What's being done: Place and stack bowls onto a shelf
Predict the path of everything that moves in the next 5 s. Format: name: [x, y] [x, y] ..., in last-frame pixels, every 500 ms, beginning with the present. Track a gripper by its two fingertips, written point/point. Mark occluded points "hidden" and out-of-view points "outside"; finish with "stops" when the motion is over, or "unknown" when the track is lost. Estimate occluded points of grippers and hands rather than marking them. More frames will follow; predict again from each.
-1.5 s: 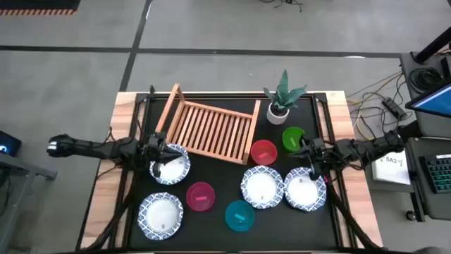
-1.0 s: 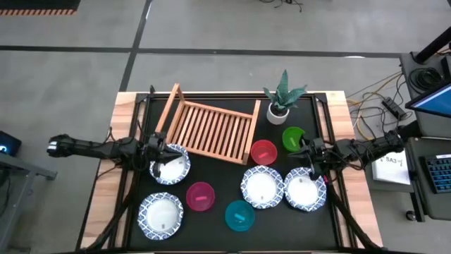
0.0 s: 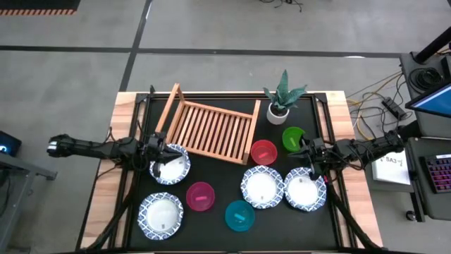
blue-patterned white plate: [170, 164] [170, 164] [170, 164] [170, 164] [170, 164] [170, 164] [170, 164] [169, 164] [174, 161] [189, 144] [198, 123]
left gripper: [183, 155]/[183, 153] [181, 150]/[181, 149] [179, 146]/[179, 145] [167, 137]/[167, 134] [167, 141]/[168, 138] [172, 177]/[177, 172] [175, 182]/[180, 176] [173, 180]/[177, 174] [177, 178]/[179, 174] [187, 161]/[189, 158] [192, 140]/[194, 136]
right gripper: [288, 156]/[288, 155] [290, 150]/[290, 148] [293, 144]/[293, 142] [301, 130]/[301, 128] [300, 121]/[301, 119] stops

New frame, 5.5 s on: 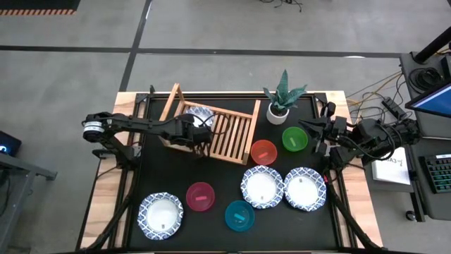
pink bowl: [200, 196] [200, 196] [200, 196] [200, 196] [200, 196] [200, 196] [206, 184] [220, 155] [229, 133] stops
left gripper: [191, 140]/[193, 136] [189, 143]/[195, 135] [191, 185]/[198, 185] [190, 194]/[198, 194] [189, 200]/[198, 200] [190, 200]/[196, 200] [197, 189]/[201, 188] [211, 159]/[214, 157] [220, 140]/[224, 137] [221, 143]/[225, 139] [221, 143]/[229, 136]

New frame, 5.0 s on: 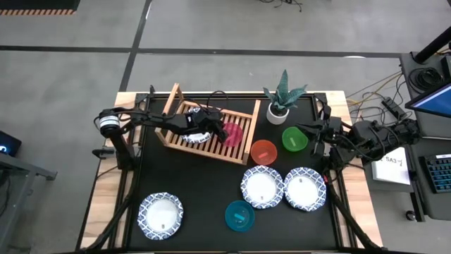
blue-patterned white plate: [160, 216] [160, 216] [160, 216] [160, 216] [160, 216] [160, 216] [160, 216] [165, 213] [176, 205] [186, 192] [192, 155]
left gripper: [221, 143]/[229, 136] [214, 164]/[218, 163] [217, 164]/[222, 163] [215, 170]/[220, 170] [198, 180]/[205, 181] [177, 195]/[186, 198] [167, 209]/[176, 210] [172, 210]/[177, 208] [173, 201]/[178, 200] [176, 187]/[180, 187] [184, 155]/[187, 153]

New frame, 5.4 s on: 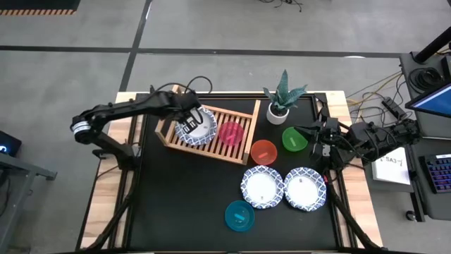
left gripper: [190, 128]/[193, 126] [193, 131]/[198, 127] [195, 139]/[203, 135] [202, 168]/[209, 166] [207, 185]/[214, 184] [214, 204]/[223, 200] [225, 221]/[235, 216] [229, 227]/[239, 221] [229, 227]/[237, 222] [230, 225]/[234, 223] [227, 225]/[231, 223]
right gripper: [293, 128]/[294, 126] [293, 128]/[293, 126] [292, 128]/[293, 127] [292, 130]/[293, 128] [292, 138]/[293, 136] [300, 142]/[300, 140] [307, 140]/[307, 138] [309, 138]/[309, 136] stops

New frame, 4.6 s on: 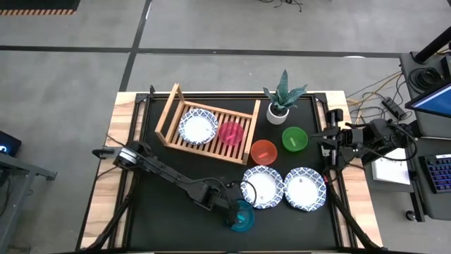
teal bowl: [240, 216] [237, 218] [229, 194] [221, 140] [227, 130] [229, 129] stops
left gripper: [230, 225]/[233, 223] [227, 225]/[230, 223] [219, 202]/[222, 200] [216, 150]/[220, 148] [223, 137]/[226, 135] [225, 135]/[228, 132] [225, 136]/[229, 133] [226, 136]/[232, 132] [227, 137]/[235, 131] [227, 147]/[236, 141] [226, 171]/[233, 168]

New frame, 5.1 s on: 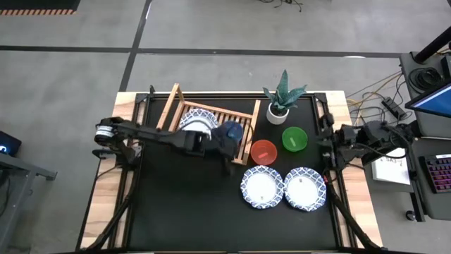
left gripper: [226, 176]/[233, 174] [240, 184]/[243, 180] [254, 191]/[254, 186] [256, 192]/[256, 188] [256, 192]/[256, 188] [257, 194]/[257, 189] [259, 202]/[261, 193] [262, 206]/[266, 196] [264, 203]/[267, 196] [267, 201]/[268, 196] [268, 200]/[269, 196]
right gripper: [315, 143]/[315, 138] [311, 146]/[311, 142] [308, 149]/[308, 146] [305, 151]/[305, 148] [304, 152]/[304, 150] [307, 145]/[307, 143] stops

